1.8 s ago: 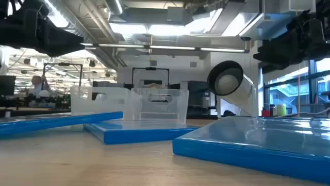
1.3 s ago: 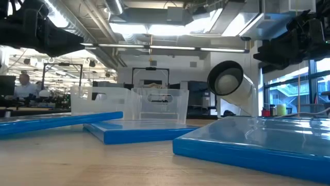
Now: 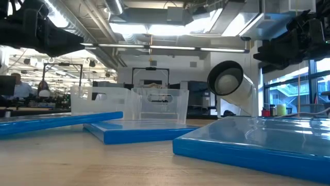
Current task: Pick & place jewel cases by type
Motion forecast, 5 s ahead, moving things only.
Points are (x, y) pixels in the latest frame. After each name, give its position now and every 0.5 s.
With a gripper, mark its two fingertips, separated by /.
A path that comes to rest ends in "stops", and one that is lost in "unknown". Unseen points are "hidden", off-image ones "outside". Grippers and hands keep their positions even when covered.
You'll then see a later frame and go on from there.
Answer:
robot's right gripper: (255, 50)/(251, 56) (255, 50)/(251, 56) (255, 50)/(251, 56) (255, 50)/(251, 56) (255, 50)/(251, 56) (255, 50)/(251, 56) (252, 52)/(250, 58) (250, 57)/(252, 61) (249, 62)/(251, 65) stops

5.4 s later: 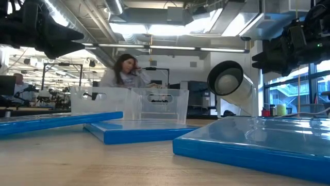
robot's left gripper: (85, 46)/(83, 38) (87, 44)/(85, 31) (100, 42)/(97, 31) (69, 65)/(74, 51) (25, 95)/(44, 91) (17, 98)/(31, 96) (46, 79)/(58, 69) (34, 126)/(49, 113) (42, 125)/(57, 109) (51, 124)/(65, 106) (53, 123)/(61, 108)
robot's right gripper: (249, 59)/(249, 65) (249, 51)/(248, 58) (254, 17)/(251, 25) (227, 17)/(222, 19) (182, 53)/(173, 44) (132, 80)/(127, 66) (124, 82)/(120, 68) (121, 81)/(116, 67) (114, 104)/(109, 89) (108, 110)/(105, 95) (113, 113)/(111, 100)

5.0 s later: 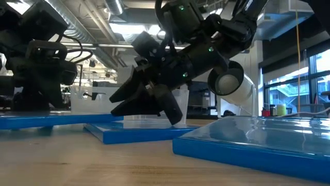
blue jewel case: (48, 119) (49, 111) (52, 103) (69, 86) (89, 67) (108, 48) (99, 59) (98, 72) (98, 85) (96, 97) (95, 98)
robot's left gripper: (53, 123)/(61, 108) (57, 113)/(60, 104) (67, 91)/(69, 85) (75, 71)/(75, 67) (97, 12)/(95, 8) (106, 27)/(106, 25) (92, 52)/(93, 50) (96, 68)/(97, 67) (100, 75)/(101, 73) (98, 88)/(100, 86) (97, 89)/(100, 86)
robot's right gripper: (113, 113)/(111, 100) (114, 115)/(111, 102) (123, 97)/(121, 84) (155, 101)/(148, 91) (185, 65)/(180, 61) (193, 68)/(189, 63) (194, 69)/(190, 65) (194, 69)/(190, 64) (194, 69)/(190, 65) (192, 71)/(189, 66) (192, 72)/(189, 68)

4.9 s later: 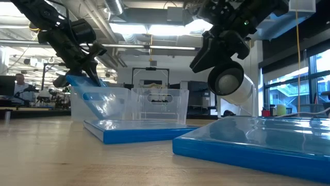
robot's left gripper: (97, 89)/(100, 87) (96, 88)/(102, 82) (97, 71)/(102, 64) (107, 36)/(108, 30) (112, 42)/(111, 40) (115, 41)/(108, 44) (114, 69)/(102, 75) (122, 66)/(105, 73) (110, 71)/(79, 69) (111, 80)/(83, 88) (112, 113)/(83, 138)
robot's right gripper: (192, 72)/(189, 67) (192, 72)/(189, 68) (192, 72)/(189, 67) (192, 68)/(190, 72) (185, 78)/(187, 85) (185, 97)/(189, 104) (187, 114)/(193, 119) (178, 107)/(183, 114) (174, 103)/(181, 112) (174, 103)/(181, 112) (171, 108)/(179, 117)

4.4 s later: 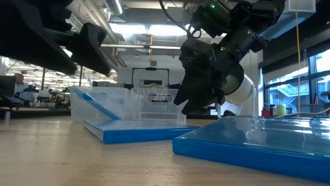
blue jewel case: (137, 130) (137, 130) (138, 130) (149, 122) (155, 117) (153, 110) (151, 102) (146, 77) (141, 52) (139, 41) (137, 33)
robot's left gripper: (110, 72)/(79, 74) (110, 112)/(78, 135) (117, 111)/(90, 137) (126, 100)/(103, 127) (132, 95)/(114, 118) (130, 99)/(124, 108) (125, 96)/(121, 102) (116, 86)/(112, 91) (115, 48)/(113, 53) outside (113, 1)/(111, 3)
robot's right gripper: (174, 103)/(181, 112) (172, 103)/(179, 112) (165, 118)/(174, 128) (165, 119)/(173, 128) (166, 119)/(173, 128) (166, 119)/(173, 128) (162, 114)/(167, 122) (154, 82)/(157, 92) (163, 32)/(156, 42) (188, 22)/(180, 27) (192, 27)/(185, 23)

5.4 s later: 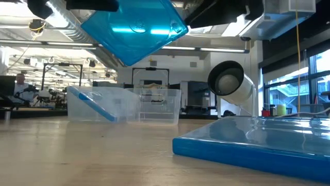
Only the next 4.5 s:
blue jewel case: (135, 26) (135, 26) (135, 27) (136, 27) (146, 32) (150, 41) (147, 54) (143, 69) (144, 75) (140, 75)
robot's left gripper: (119, 6)/(118, 8) (119, 6)/(118, 8) (120, 4)/(119, 6) (121, 3)/(119, 7) outside outside outside outside (104, 41)/(103, 46) (107, 28)/(105, 33)
robot's right gripper: (189, 26)/(182, 23) (178, 29)/(176, 24) (178, 28)/(177, 27) (178, 28)/(177, 27) (181, 33)/(180, 31) (181, 43)/(181, 41) (165, 57)/(166, 55) (161, 64)/(161, 60) (160, 69)/(161, 66) (157, 70)/(158, 68)

